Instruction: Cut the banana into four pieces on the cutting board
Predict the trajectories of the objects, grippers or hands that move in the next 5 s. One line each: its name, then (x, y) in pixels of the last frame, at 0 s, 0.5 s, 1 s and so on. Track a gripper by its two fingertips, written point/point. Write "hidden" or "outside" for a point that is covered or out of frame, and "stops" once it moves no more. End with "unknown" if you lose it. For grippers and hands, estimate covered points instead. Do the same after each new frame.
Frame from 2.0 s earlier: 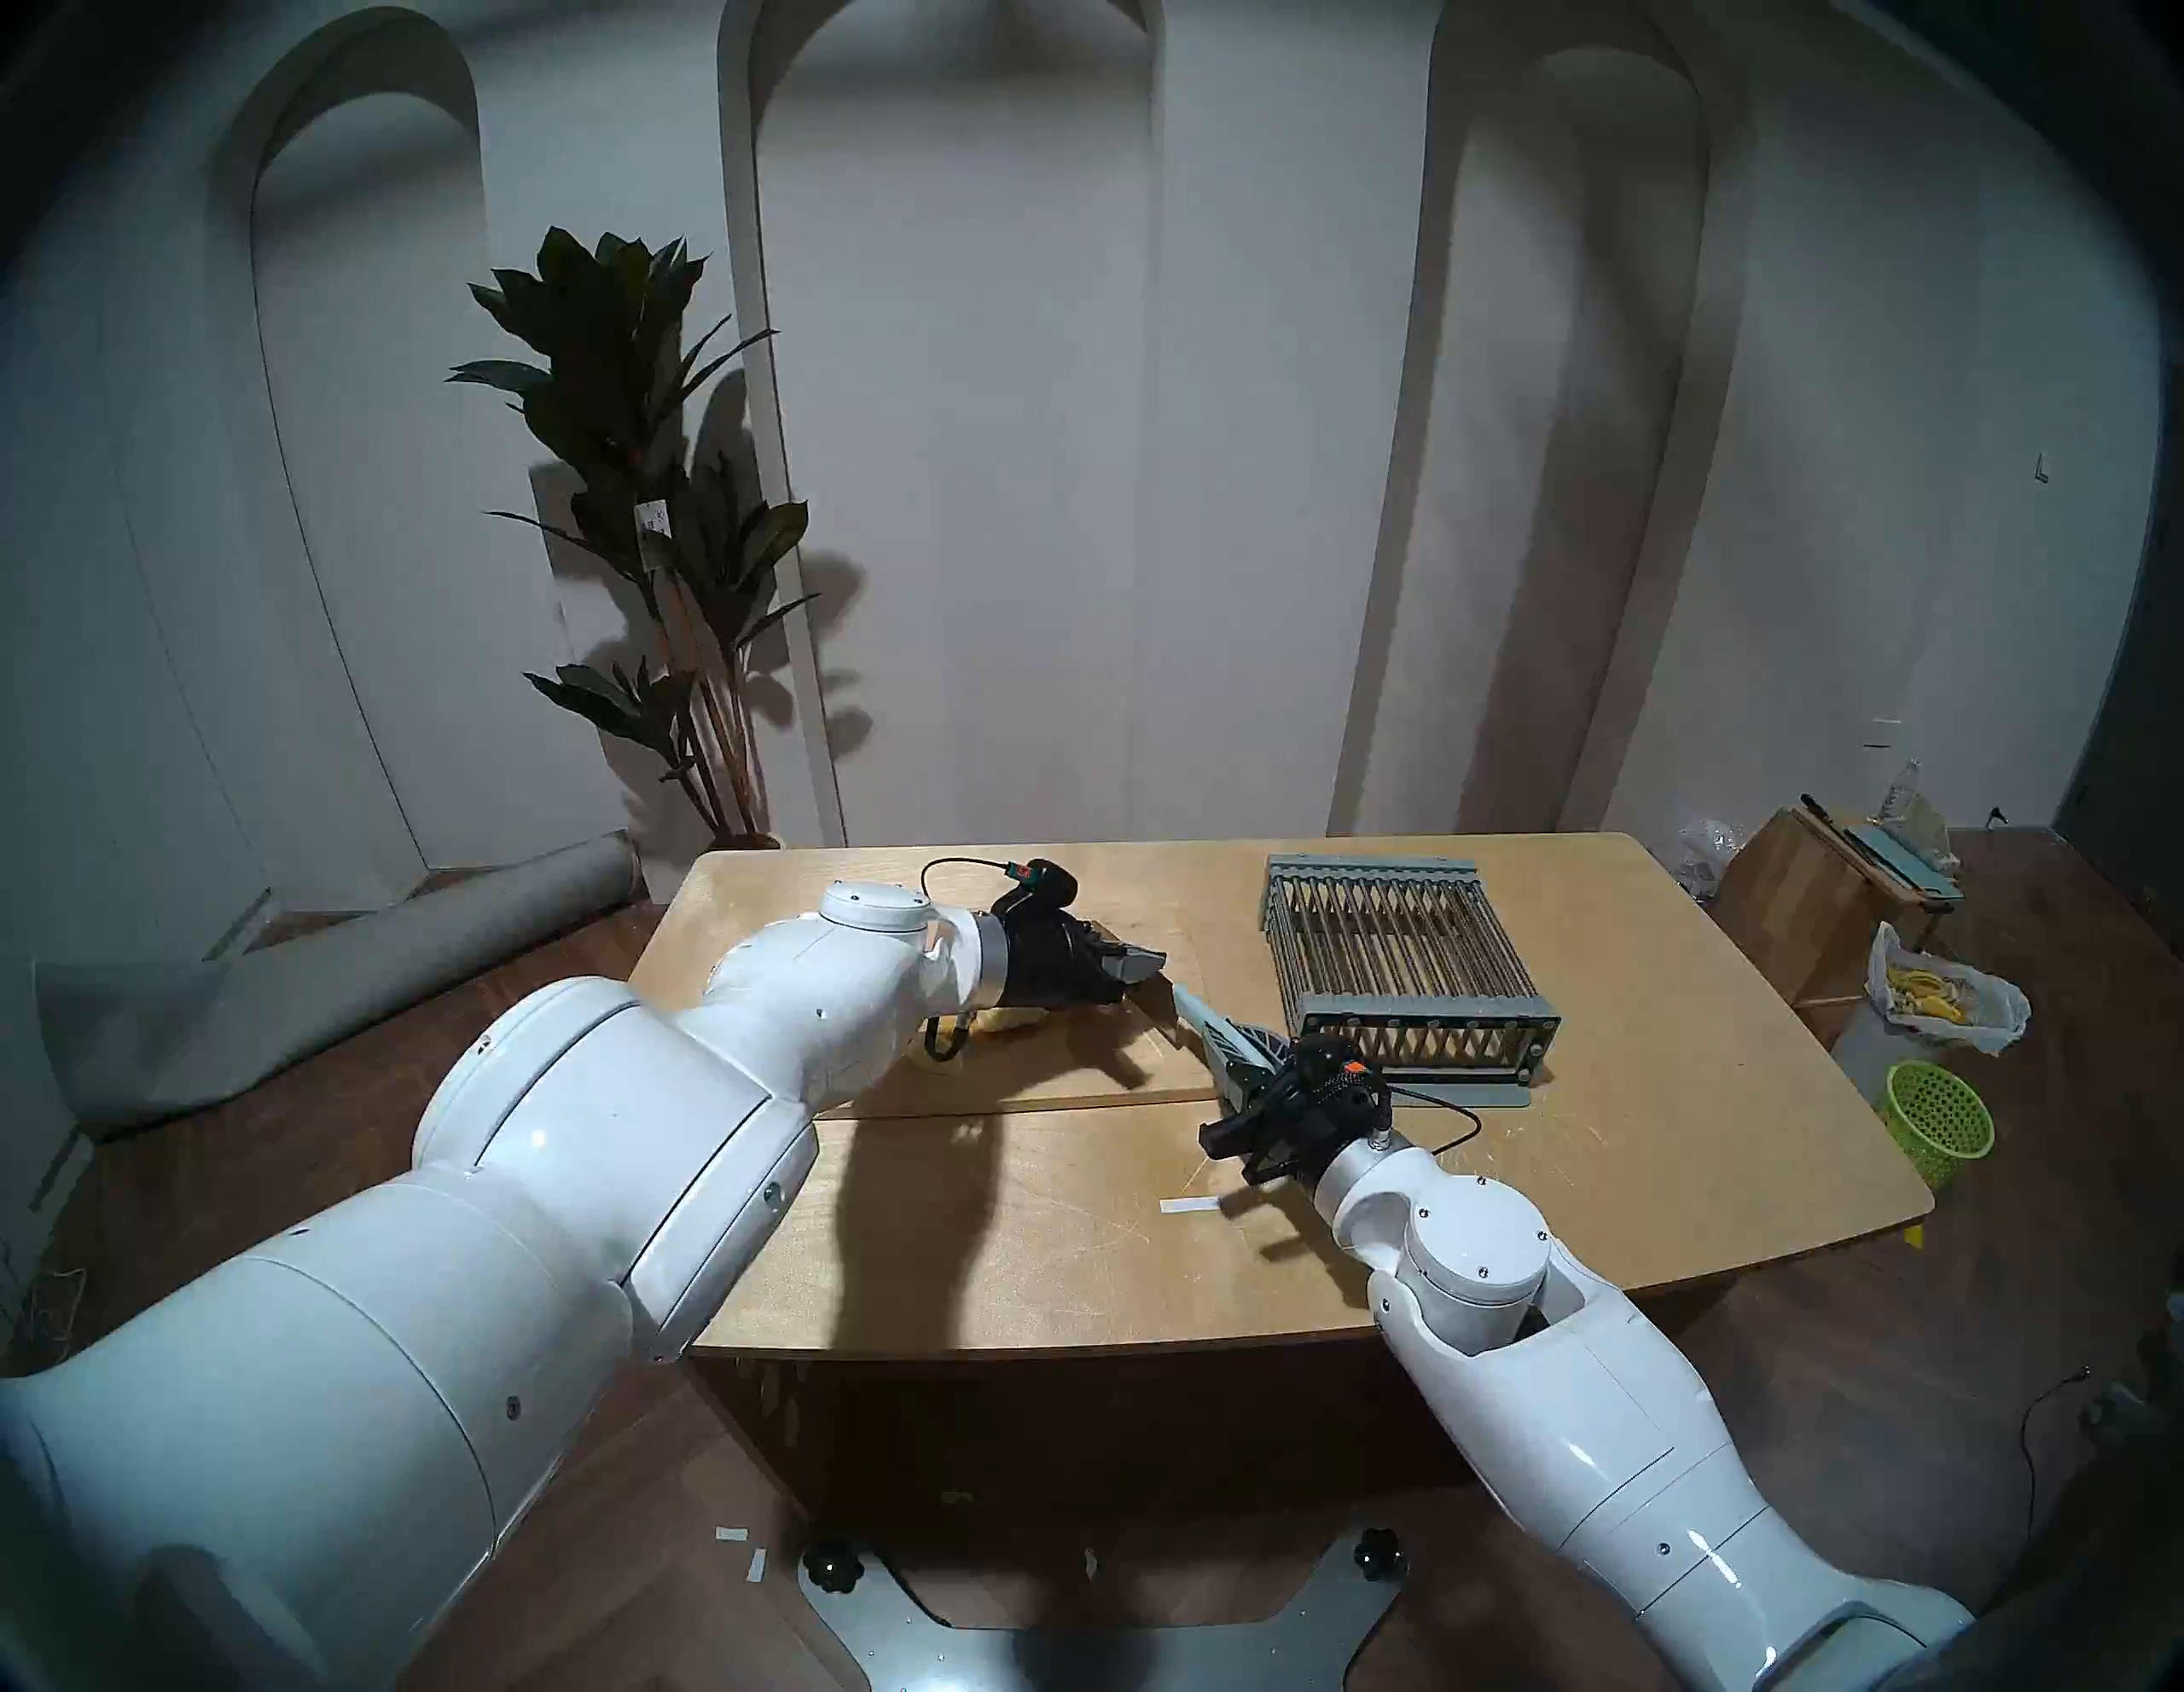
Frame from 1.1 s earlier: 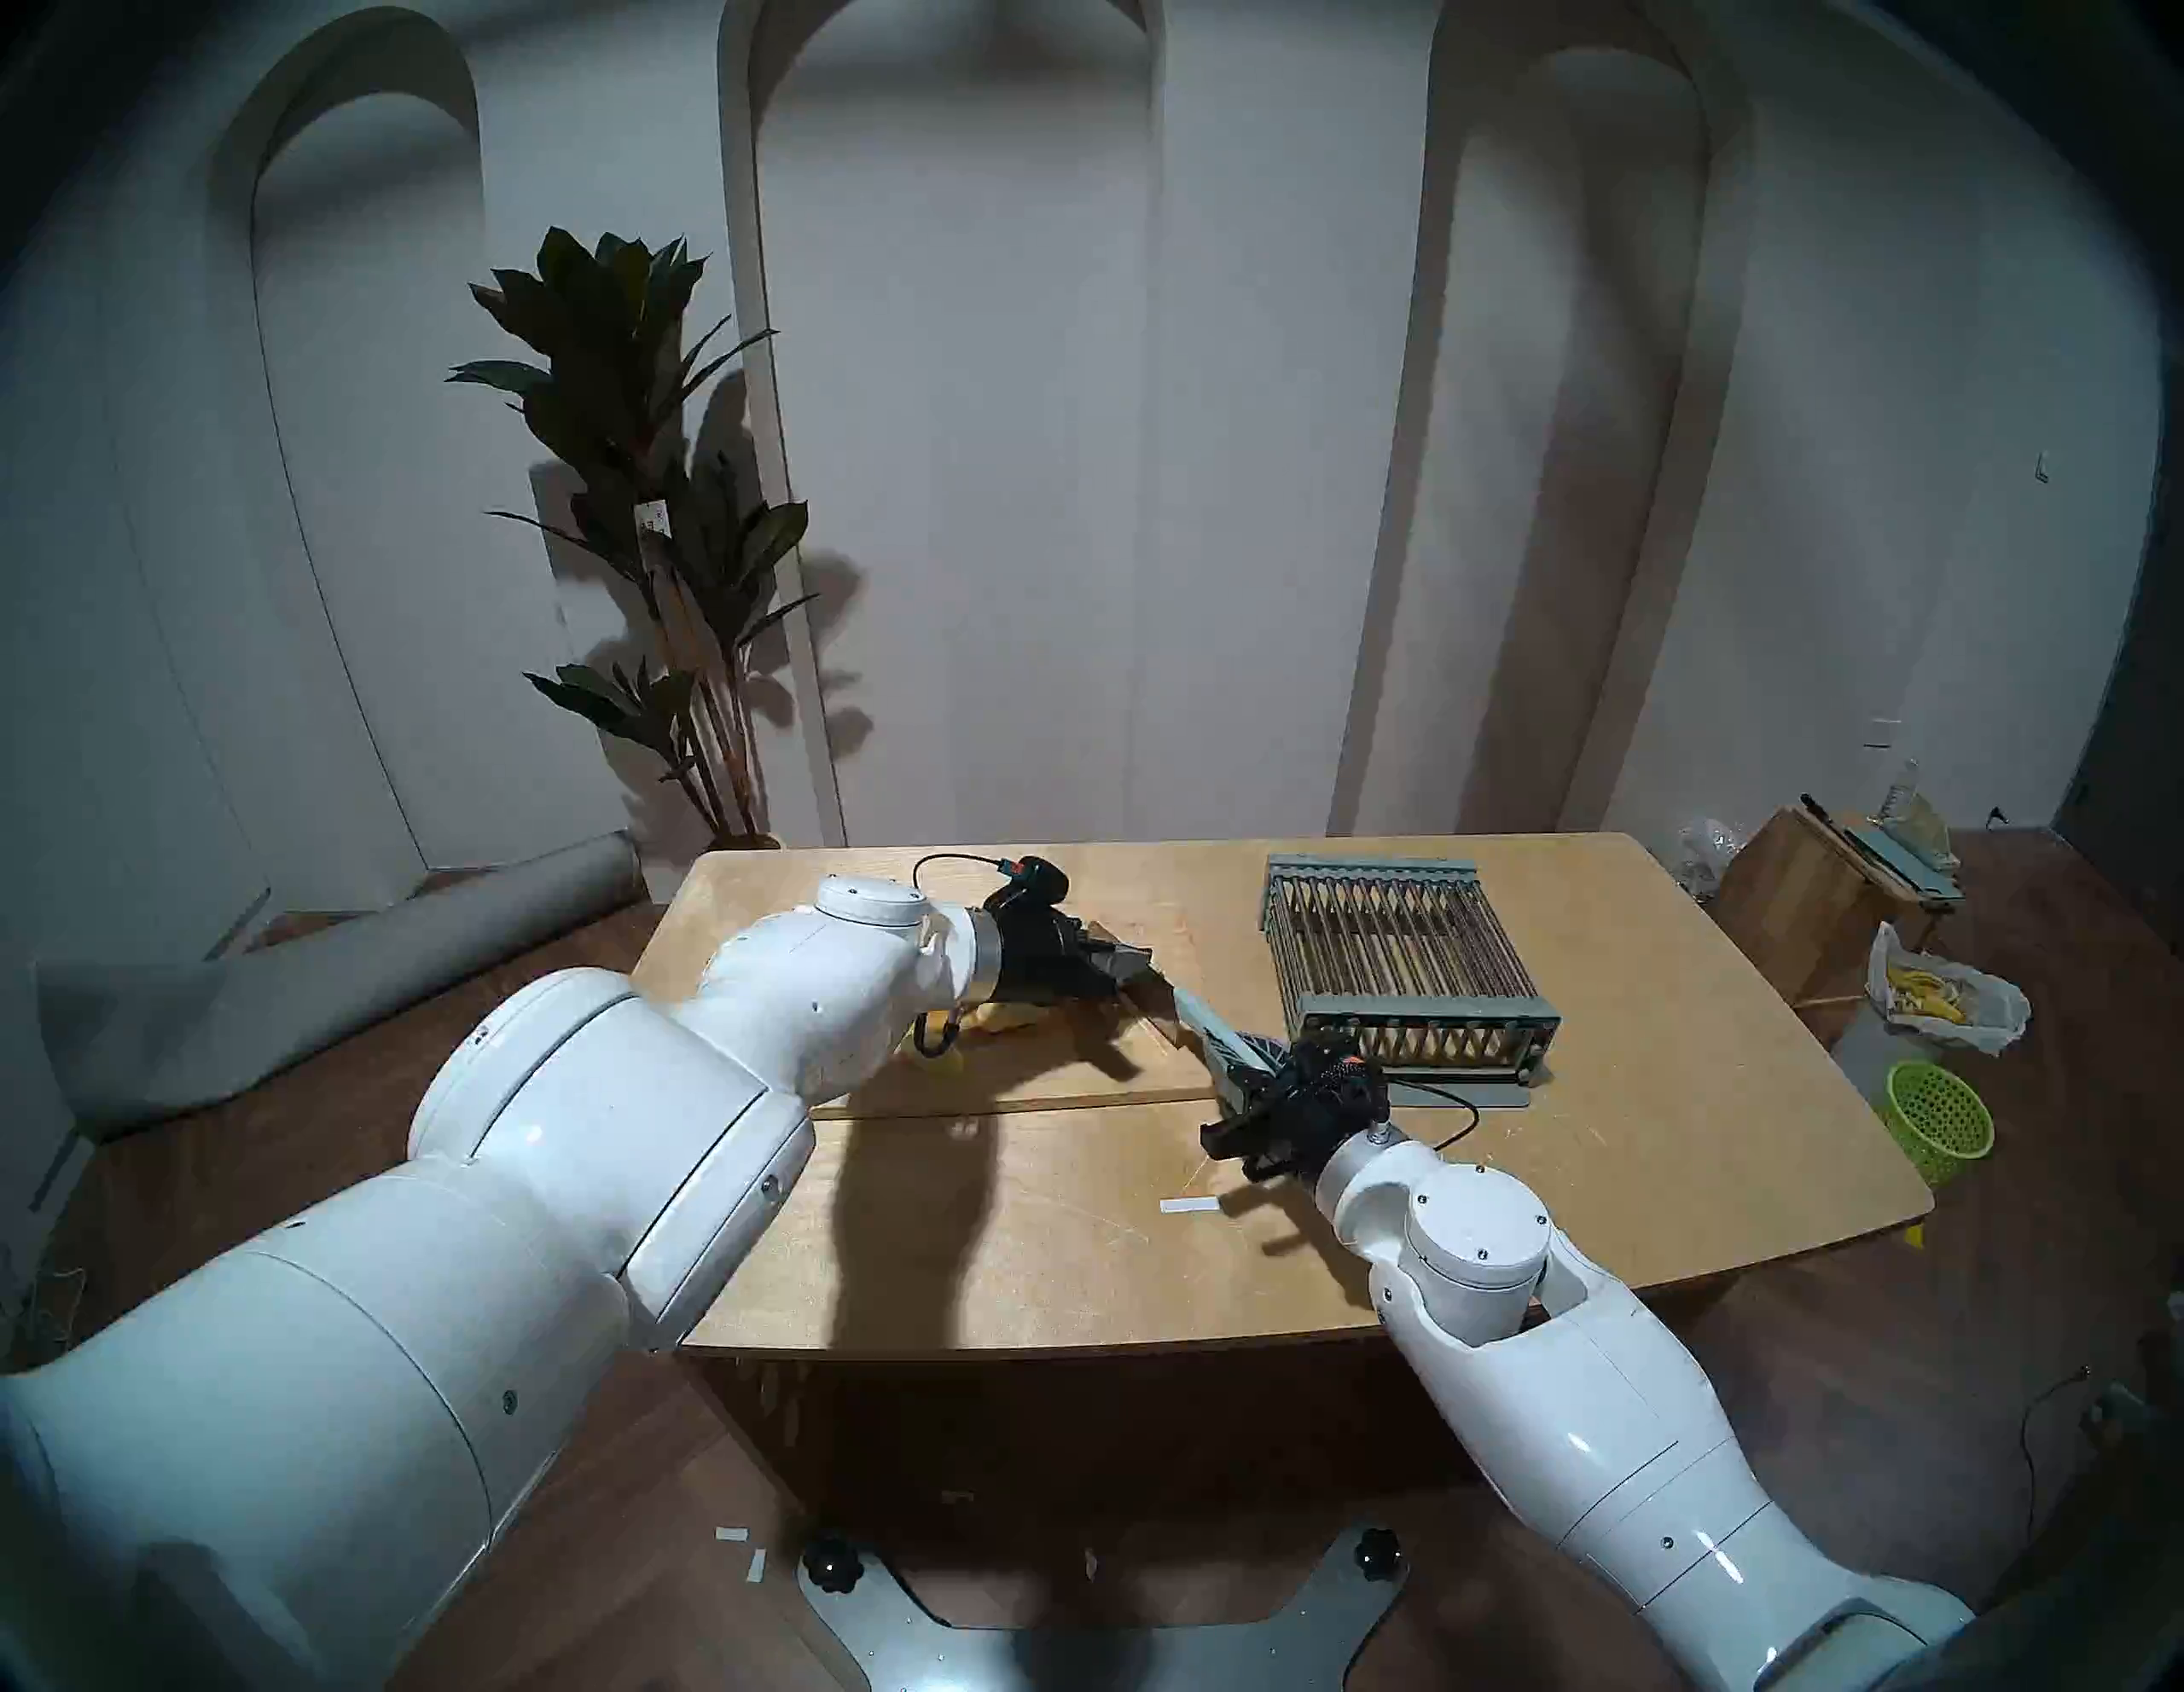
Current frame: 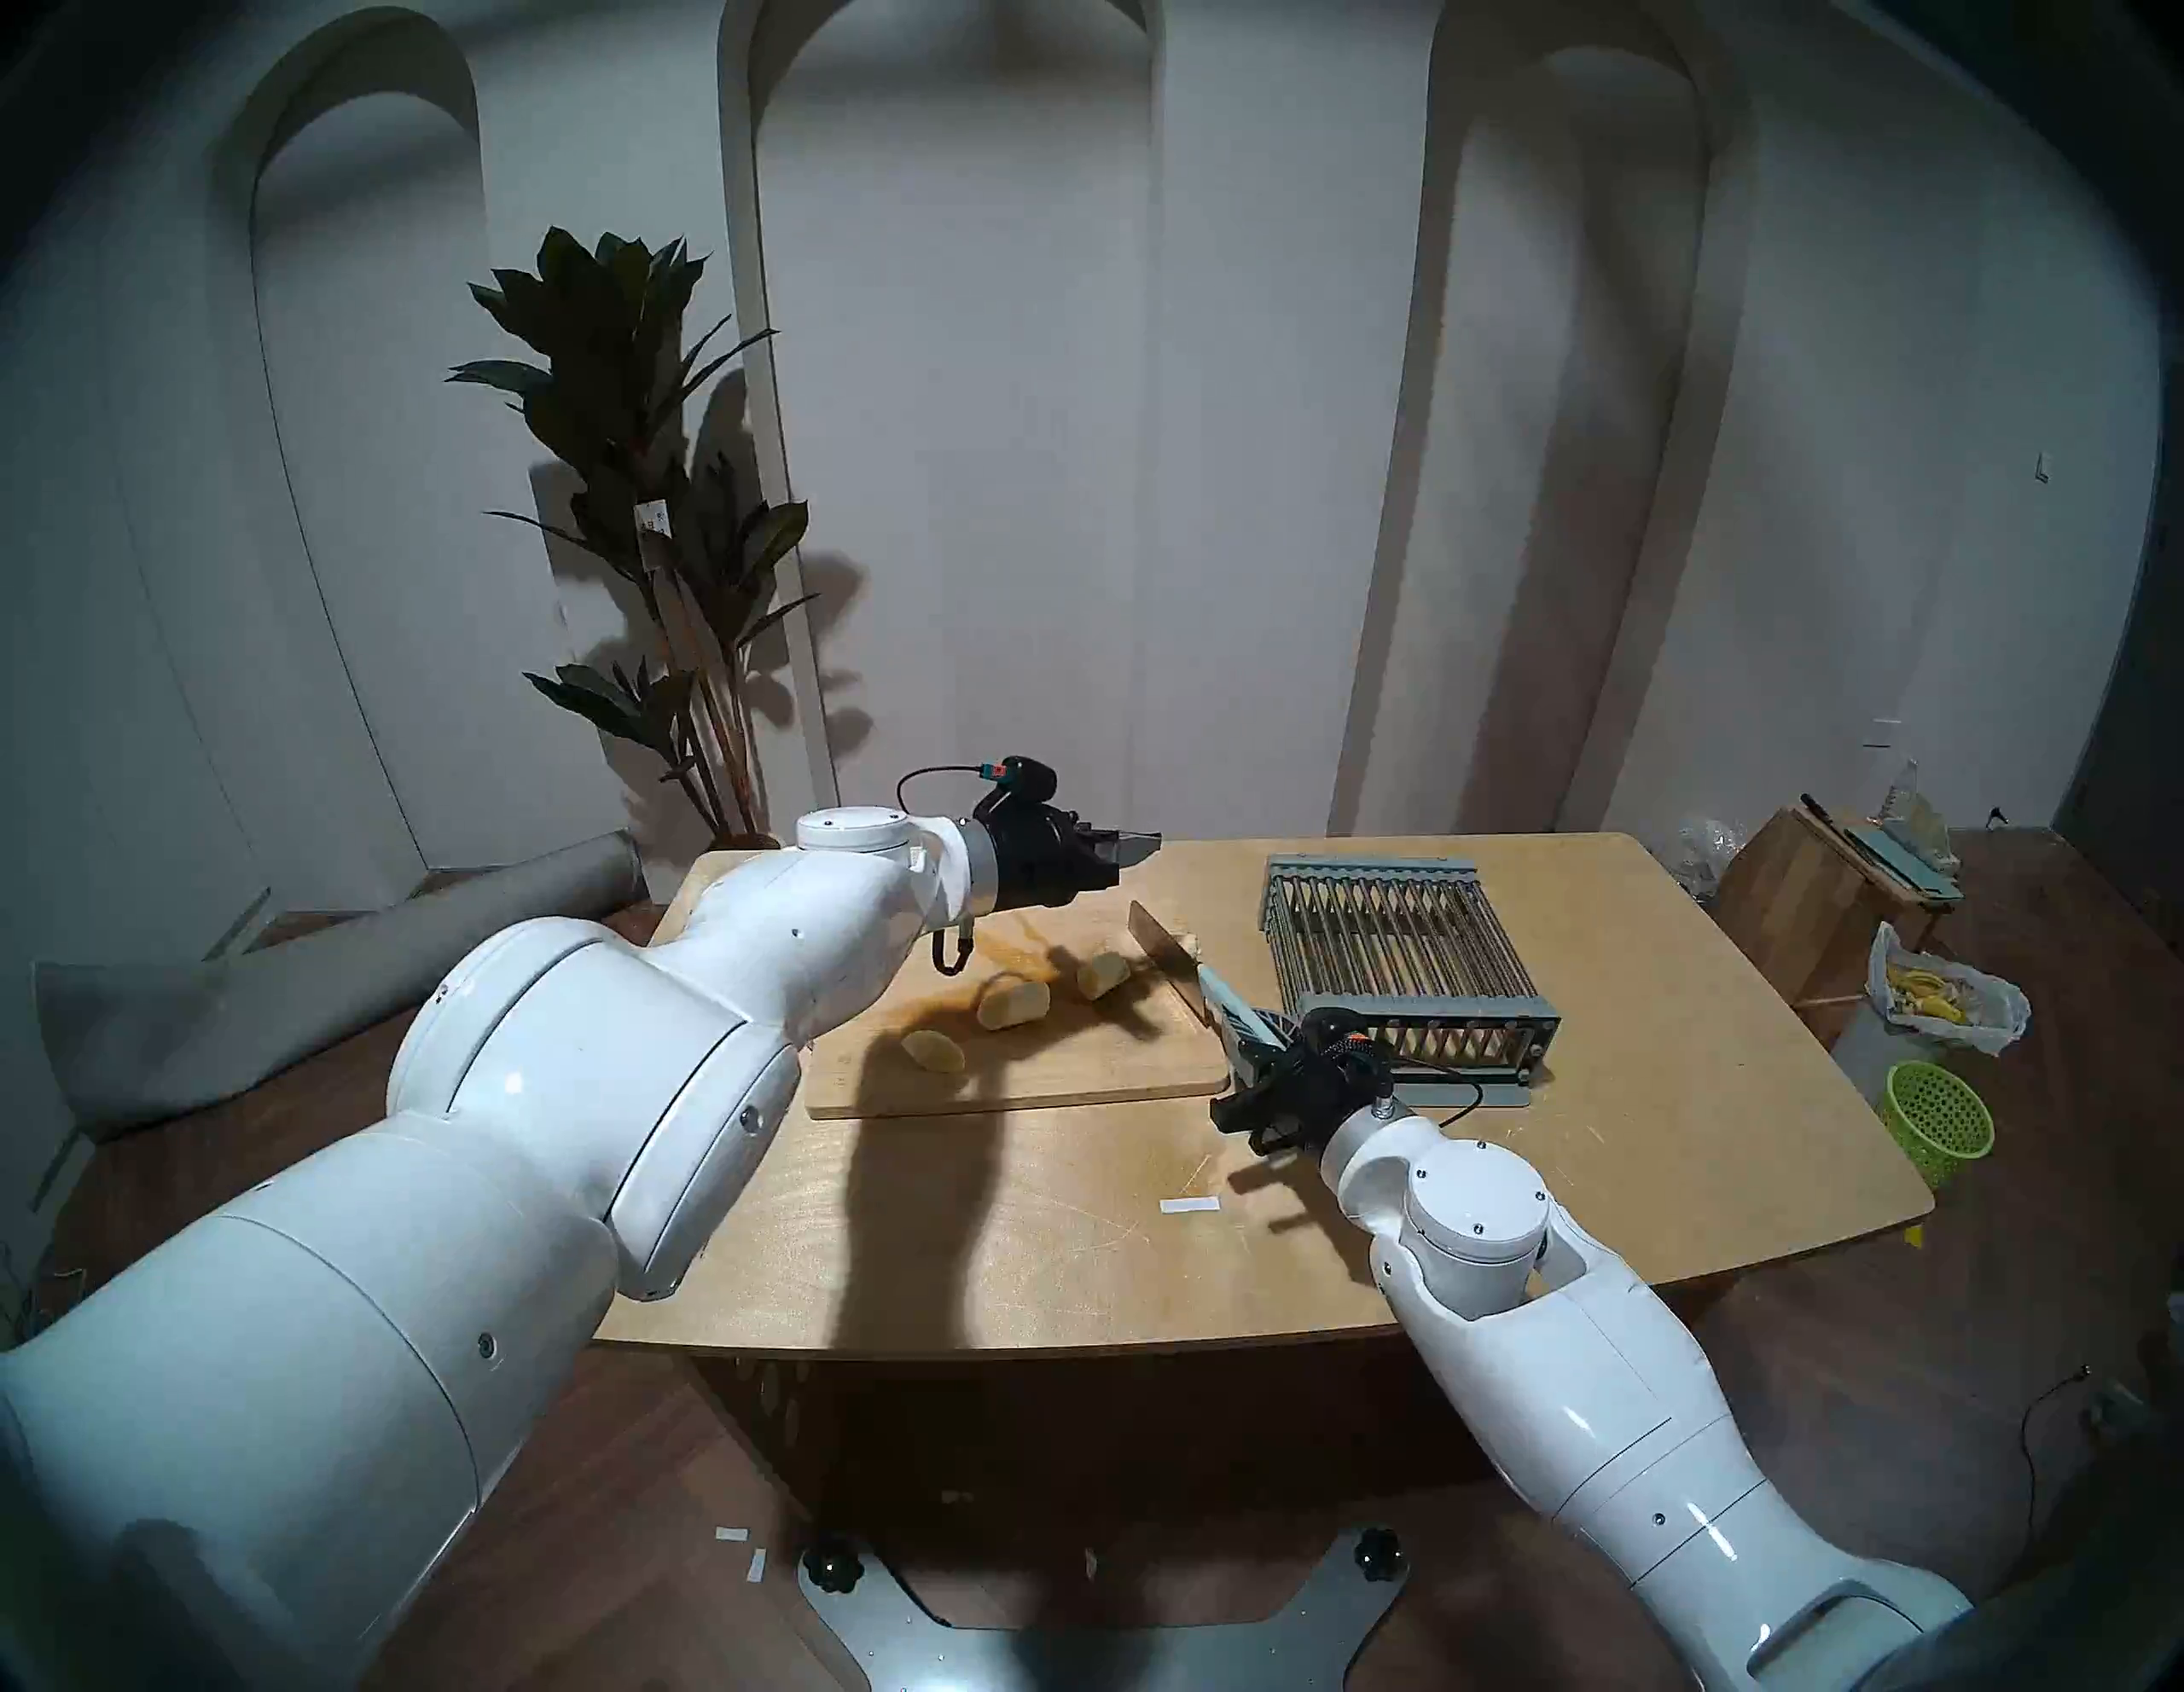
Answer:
knife with light blue handle: (1194, 982) (1173, 948) (1177, 872) (1229, 761) (1304, 641) (1351, 620) (1364, 654) (1375, 680) (1392, 706) (1396, 746) (1398, 787)
robot's left gripper: (1144, 843)/(1146, 843) (1109, 814)/(1110, 815) (936, 636)/(938, 636) (780, 645)/(784, 645) (684, 646)/(758, 636) (661, 690)/(735, 684) (701, 745)/(775, 749) (734, 768)/(807, 781) (608, 732)/(688, 735) (548, 743)/(630, 738) (530, 726)/(613, 720)
robot's right gripper: (1231, 1010)/(1211, 1017) (1198, 976)/(1178, 985) (1209, 903)/(1187, 912) (1252, 767)/(1228, 776) (1348, 642)/(1322, 652) (1410, 654)/(1384, 661) (1410, 691)/(1384, 696) (1426, 701)/(1401, 702) (1438, 730)/(1414, 728) (1446, 757)/(1422, 755) (1439, 800)/(1416, 797)

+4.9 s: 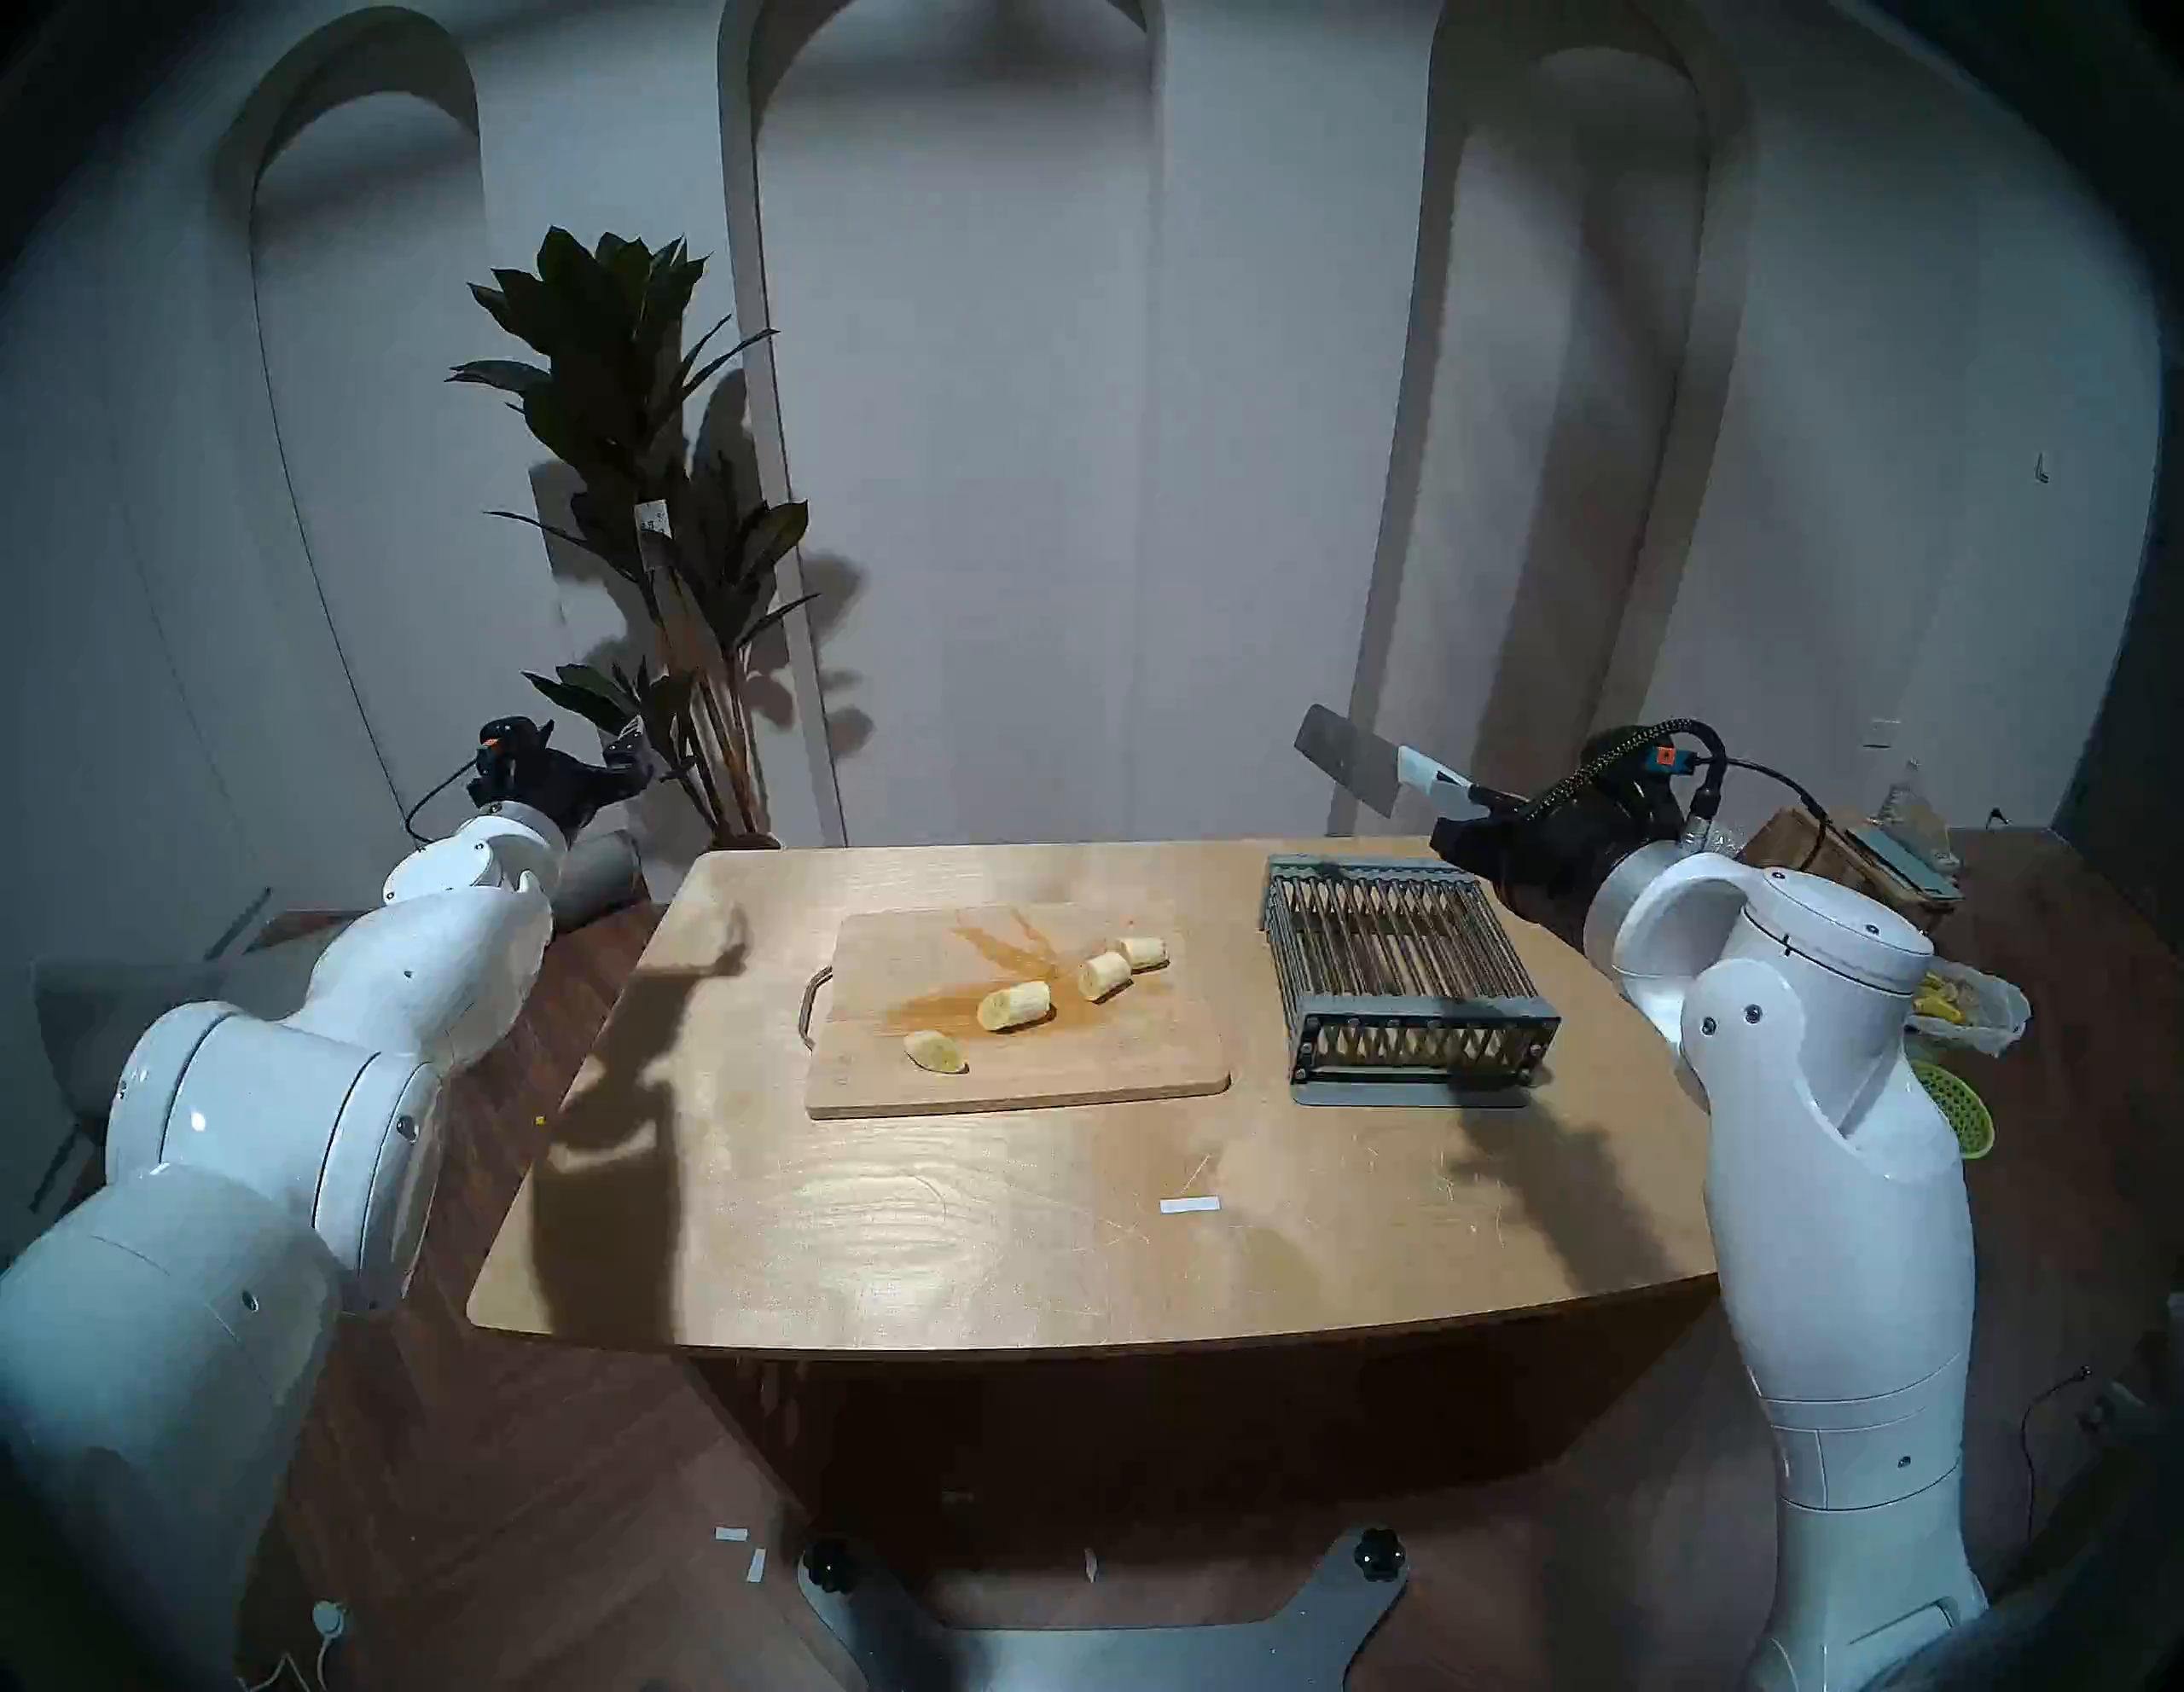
knife with light blue handle: (1399, 778) (1392, 826) (1409, 877) (1434, 899) (1454, 911) (1451, 924) (1435, 942) (1419, 959) stops
robot's left gripper: (532, 729)/(614, 723) (524, 714)/(606, 707) (519, 703)/(602, 697) (518, 693)/(600, 689) (517, 683)/(600, 681) (517, 674)/(601, 675) (519, 665)/(604, 669) (523, 663)/(608, 670) (528, 664)/(614, 675) (532, 656)/(621, 673) (535, 642)/(625, 664)
robot's right gripper: (1441, 791)/(1418, 788) (1435, 843)/(1413, 839) (1452, 886)/(1429, 882) (1481, 910)/(1457, 906) (1501, 919)/(1477, 914) (1509, 936)/(1486, 932) (1495, 961)/(1472, 956) (1494, 959)/(1470, 955) (1536, 935)/(1444, 918) (1525, 948)/(1433, 932) (1507, 969)/(1417, 956)

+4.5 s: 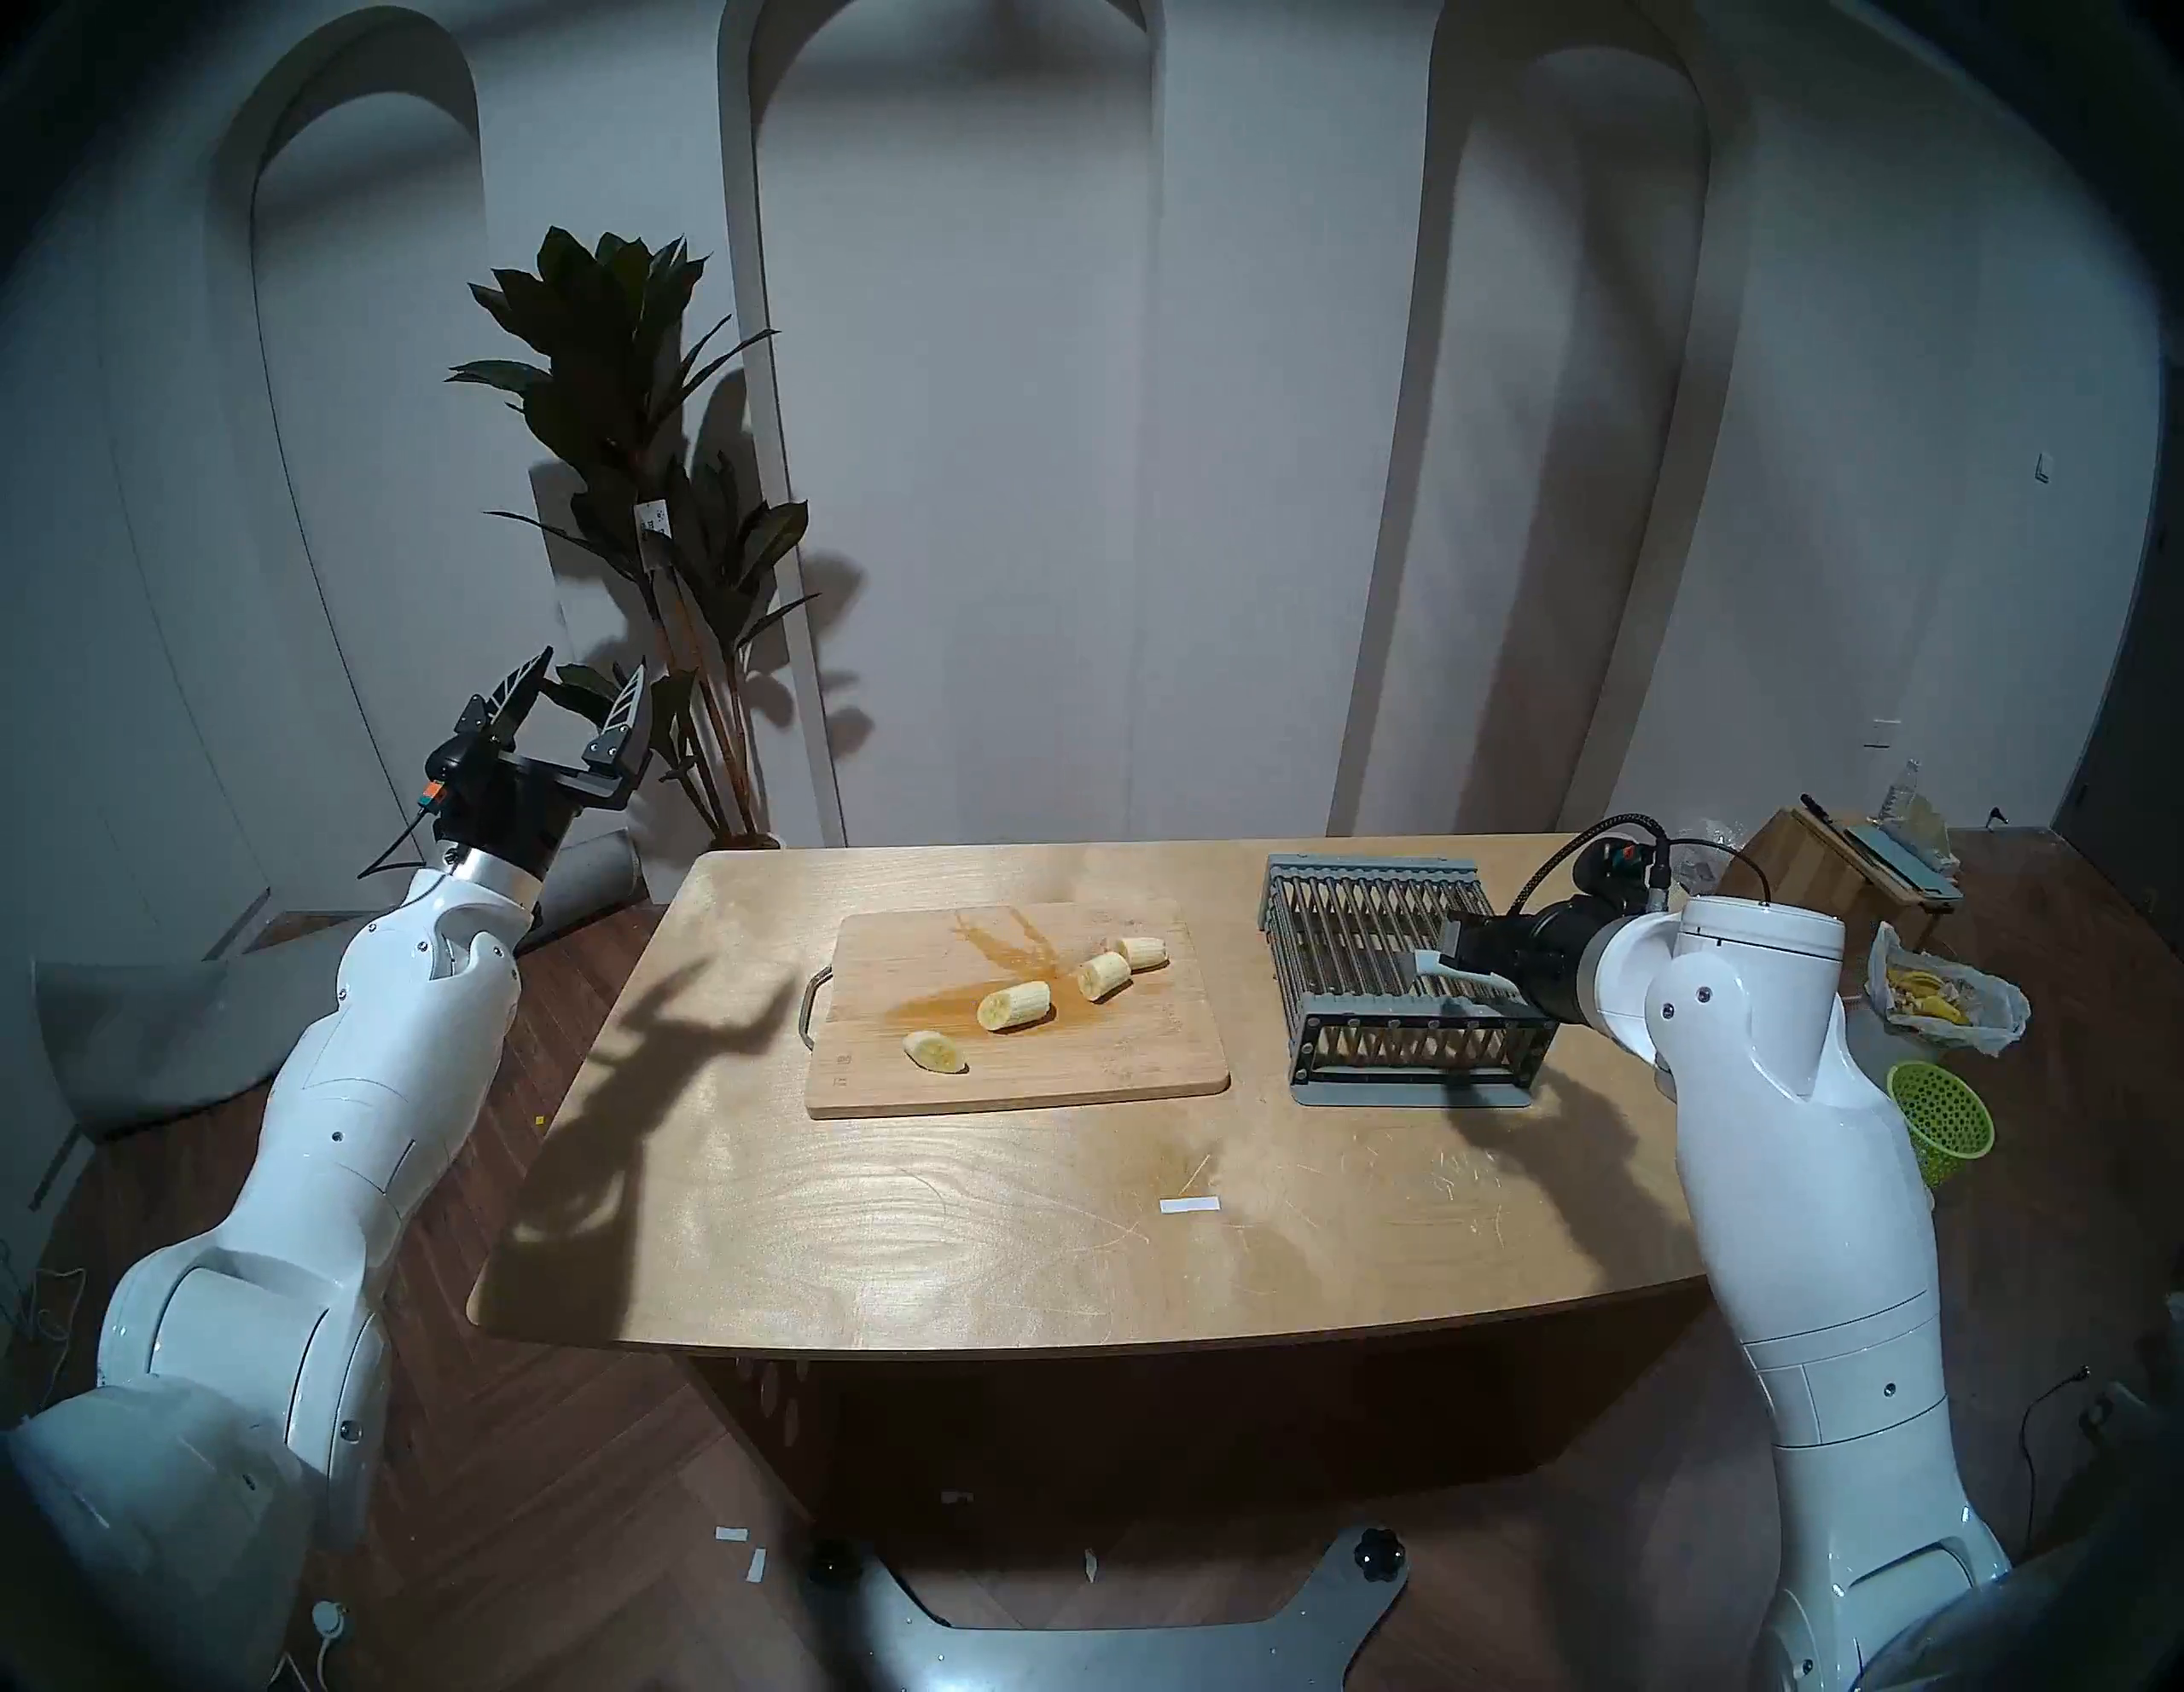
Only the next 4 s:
robot's left gripper: (532, 656)/(621, 673) (535, 642)/(625, 664) (530, 628)/(625, 654) (518, 619)/(616, 645) (506, 621)/(606, 646) (486, 620)/(588, 640) (465, 623)/(569, 637) (428, 634)/(529, 634) (457, 680)/(559, 676)
robot's right gripper: (1525, 948)/(1433, 932) (1507, 969)/(1417, 956) (1529, 856)/(1436, 842) (1562, 787)/(1465, 778) (1627, 787)/(1524, 786) (1658, 815)/(1553, 821) (1677, 815)/(1569, 825) (1650, 863)/(1544, 881) (1642, 876)/(1535, 901)

